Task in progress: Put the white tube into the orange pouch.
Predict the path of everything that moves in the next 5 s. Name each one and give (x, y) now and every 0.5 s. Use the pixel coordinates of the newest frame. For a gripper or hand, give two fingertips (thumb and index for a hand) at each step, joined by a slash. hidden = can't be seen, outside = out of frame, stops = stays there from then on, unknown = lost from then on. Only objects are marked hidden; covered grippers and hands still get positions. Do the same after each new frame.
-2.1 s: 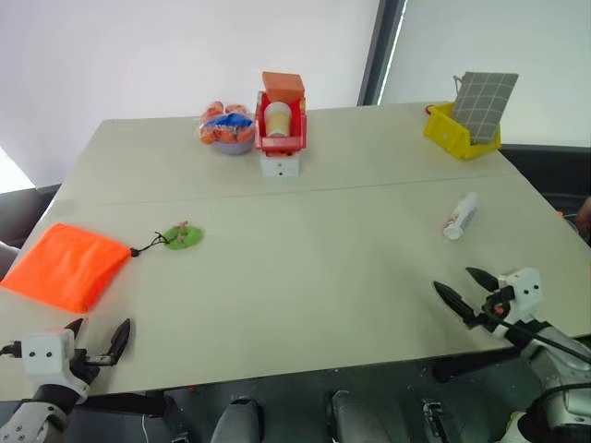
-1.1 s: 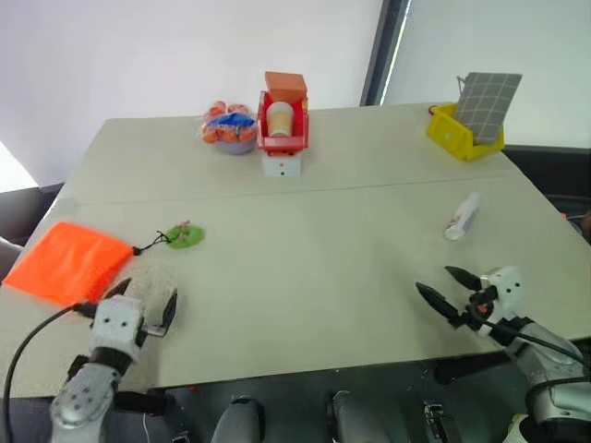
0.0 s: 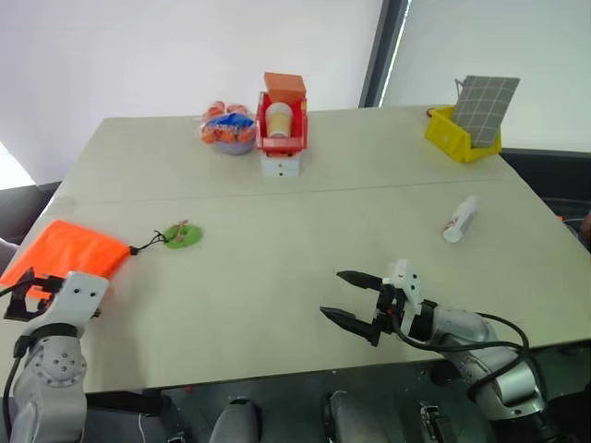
orange drawstring pouch: (66, 267) (66, 267) (62, 262) (65, 256) (177, 244) (254, 242) (245, 259) stops
white tube: (461, 217) (461, 217) (461, 217) (461, 217) (461, 217) (461, 217) (461, 217) (460, 216) (459, 213) (414, 238) (324, 289)
green drawstring pull ring: (183, 236) (183, 236) (183, 236) (183, 236) hidden hidden (270, 233) stops
left gripper: (31, 268)/(89, 282) (63, 259)/(112, 277) (63, 269)/(91, 276) (81, 261)/(87, 263) (203, 234)/(208, 237) (270, 209)/(274, 212) (257, 246)/(262, 248) (267, 248)/(272, 251) (270, 252)/(275, 254) (267, 250)/(271, 253) (261, 245)/(266, 248)
right gripper: (319, 307)/(336, 273) (319, 306)/(335, 272) (318, 304)/(335, 270) (318, 305)/(336, 271) (318, 302)/(336, 269) (341, 282)/(363, 258) (413, 229)/(452, 221) (439, 223)/(474, 220) (447, 223)/(469, 221) (412, 252)/(426, 245) (331, 308)/(342, 291)

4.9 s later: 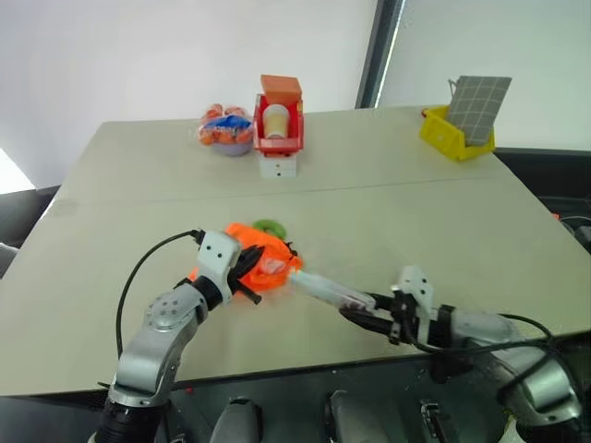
orange drawstring pouch: (246, 259) (247, 258) (242, 246) (237, 246) (232, 254) (226, 267) stops
white tube: (331, 291) (294, 281) (260, 260) hidden hidden (236, 272) (233, 275) stops
green drawstring pull ring: (269, 234) (269, 234) (269, 234) (267, 233) (265, 234) (262, 237) (260, 240) (269, 239) (293, 240) (299, 240) (299, 240)
left gripper: (260, 246)/(264, 248) (269, 243)/(274, 246) (281, 250)/(285, 256) (277, 256)/(281, 261) (255, 275)/(259, 279) (223, 302)/(226, 305) (213, 289)/(221, 298) (205, 266)/(222, 282) (203, 258)/(221, 272) (205, 255)/(223, 269) (210, 258)/(227, 274)
right gripper: (339, 310)/(349, 293) (301, 298)/(312, 280) (261, 276)/(271, 262) (257, 267)/(265, 254) (266, 272)/(278, 251) (283, 282)/(300, 249) (268, 243)/(285, 227) (278, 237)/(284, 233) (316, 232)/(321, 229) (304, 234)/(315, 229) (301, 235)/(307, 231)

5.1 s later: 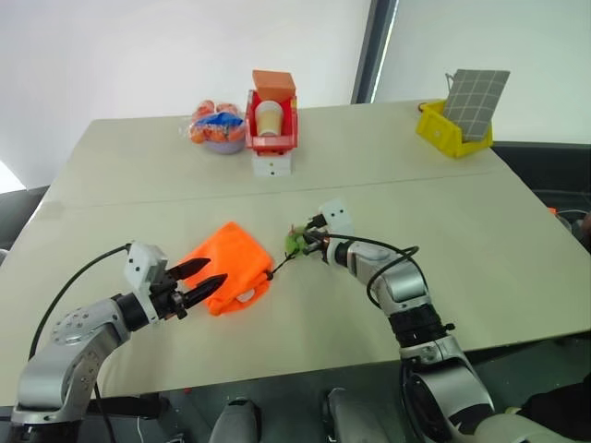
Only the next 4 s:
green drawstring pull ring: (299, 240) (334, 222) (326, 213) (319, 211) (330, 211) (345, 211) (358, 212) (356, 226) (354, 240)
left gripper: (211, 259)/(228, 275) (218, 242)/(241, 265) (265, 236)/(281, 267) (281, 249)/(297, 284) (277, 266)/(290, 292) (267, 283)/(274, 298) (250, 293)/(255, 302) (209, 274)/(225, 286) (167, 256)/(195, 271)
right gripper: (302, 235)/(306, 231) (338, 217)/(343, 214) (330, 206)/(334, 203) (324, 204)/(329, 201) (334, 204)/(339, 202) (349, 205)/(353, 202) (364, 210)/(369, 206) (368, 236)/(384, 224) (372, 261)/(398, 242)
human hand: (588, 236)/(583, 230) outside outside outside outside outside (542, 178)/(530, 177) outside outside

